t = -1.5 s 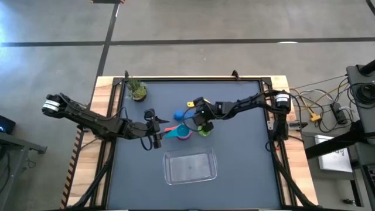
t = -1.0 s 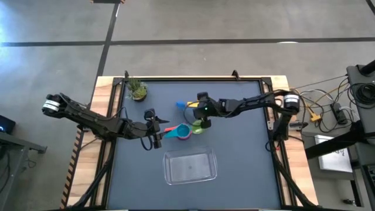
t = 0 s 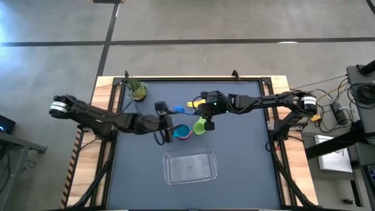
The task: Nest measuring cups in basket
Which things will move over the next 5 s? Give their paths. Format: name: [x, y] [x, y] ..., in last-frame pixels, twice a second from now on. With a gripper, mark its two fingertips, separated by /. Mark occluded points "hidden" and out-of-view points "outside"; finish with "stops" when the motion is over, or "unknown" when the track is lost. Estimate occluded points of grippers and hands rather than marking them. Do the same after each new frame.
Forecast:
robot's left gripper: [180, 113]/[182, 124] [190, 113]/[191, 122] [191, 114]/[191, 123] [191, 117]/[191, 117] [189, 109]/[189, 109] [179, 105]/[179, 105] [188, 105]/[188, 105] [190, 106]/[190, 106] stops
robot's right gripper: [194, 114]/[194, 114] [194, 116]/[194, 116] [194, 116]/[194, 116] [194, 116]/[194, 116] [198, 112]/[198, 109] [202, 114]/[202, 108] [194, 115]/[194, 110] [192, 114]/[192, 107] stops

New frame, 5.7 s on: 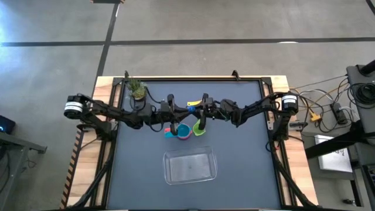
blue measuring cup: [192, 111] [193, 117] [190, 121] [186, 119] [186, 118] [187, 118] [187, 120] [187, 125] [182, 129] stops
robot's left gripper: [192, 109]/[192, 110] [183, 106]/[184, 113] [178, 111]/[179, 120] [178, 112]/[178, 122] [188, 113]/[187, 122] [186, 115]/[185, 119] [184, 115]/[184, 119] [181, 120]/[182, 124] [176, 130]/[176, 134] [173, 131]/[174, 135] [172, 130]/[175, 138]
robot's right gripper: [186, 110]/[186, 109] [191, 115]/[191, 115] [192, 116]/[192, 115] [190, 111]/[190, 111] [191, 112]/[191, 111] [191, 112]/[191, 112] [191, 113]/[192, 112] [196, 112]/[197, 108] [200, 111]/[201, 106] stops

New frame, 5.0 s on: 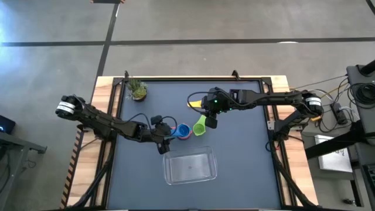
blue measuring cup: [180, 131] [180, 131] [180, 131] [182, 132] [184, 133] [185, 134] [185, 134] [184, 131] [183, 125] [173, 118] [171, 120]
teal measuring cup: [180, 132] [180, 132] [180, 132] [182, 134] [183, 136] [185, 137] stops
pink measuring cup: [182, 132] [182, 132] [182, 132] [183, 134] [184, 136] [185, 137] stops
robot's left gripper: [172, 130]/[175, 138] [170, 127]/[172, 135] [171, 128]/[172, 136] [173, 125]/[174, 132] [174, 129]/[174, 129] [172, 130]/[172, 130] [174, 129]/[174, 135] [175, 132]/[175, 134] [171, 121]/[171, 121] [158, 113]/[158, 113] [163, 128]/[163, 132]

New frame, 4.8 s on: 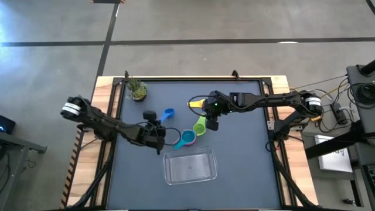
blue measuring cup: [168, 114] [173, 123] stops
green measuring cup: [200, 127] [200, 127] [200, 127] [200, 127] [200, 126] [198, 123] [193, 121] [192, 130] [192, 131] [191, 131] [187, 132]
robot's left gripper: [161, 121]/[161, 122] [162, 125]/[163, 133] [165, 117]/[168, 125] [167, 115]/[170, 122] [167, 115]/[170, 122] [168, 116]/[171, 122] [172, 117]/[174, 125] [179, 120]/[180, 127] [186, 121]/[186, 124] [182, 126]/[182, 126] [178, 128]/[178, 128]
robot's right gripper: [203, 116]/[203, 112] [208, 119]/[208, 115] [207, 121]/[208, 117] [203, 125]/[206, 119] [201, 127]/[204, 121] [199, 121]/[199, 121] [193, 118]/[193, 117] [192, 127]/[192, 127] [192, 130]/[192, 130] [194, 126]/[194, 123] [195, 121]/[195, 119]

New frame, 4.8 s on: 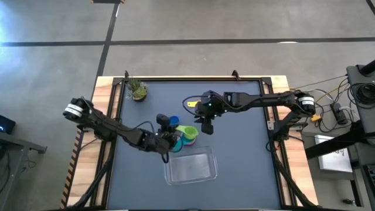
blue measuring cup: [172, 124] [172, 124] [172, 124] [172, 124] [172, 123] [171, 120] [171, 117] [174, 121] [180, 128] [185, 134] [184, 135]
robot's left gripper: [178, 126]/[178, 126] [177, 129]/[177, 129] [172, 129]/[173, 134] [165, 125]/[167, 131] [166, 128]/[169, 135] [164, 124]/[169, 132] [165, 123]/[167, 127] [164, 115]/[165, 119] [173, 130]/[172, 135] [178, 128]/[177, 139] [175, 123]/[176, 134]
robot's right gripper: [195, 122]/[195, 118] [196, 121]/[196, 119] [196, 122]/[196, 119] [197, 123]/[198, 120] [198, 123]/[198, 121] [198, 123]/[198, 121] [198, 124]/[198, 121] [201, 124]/[201, 122] [203, 121]/[203, 118] [204, 122]/[204, 120] [208, 116]/[208, 113]

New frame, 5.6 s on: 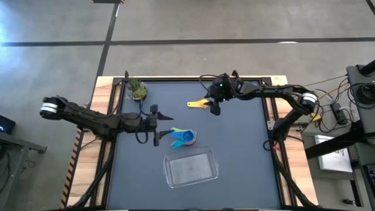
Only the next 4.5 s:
yellow measuring cup: [199, 104] [199, 101] [199, 98] [199, 97] [199, 97] [198, 98] [195, 103] [193, 111] stops
robot's left gripper: [174, 120]/[175, 130] [177, 121]/[177, 131] [180, 122]/[181, 132] [180, 122]/[181, 132] [180, 122]/[181, 132] [180, 122]/[180, 132] [178, 114]/[180, 124] [183, 110]/[184, 119] [185, 114]/[185, 118] [184, 118]/[184, 118]
robot's right gripper: [204, 104]/[204, 99] [203, 106]/[204, 98] [202, 103]/[203, 94] [203, 98]/[205, 89] [201, 99]/[202, 92] [202, 99]/[203, 94] [199, 103]/[199, 100] [197, 113]/[197, 109] stops

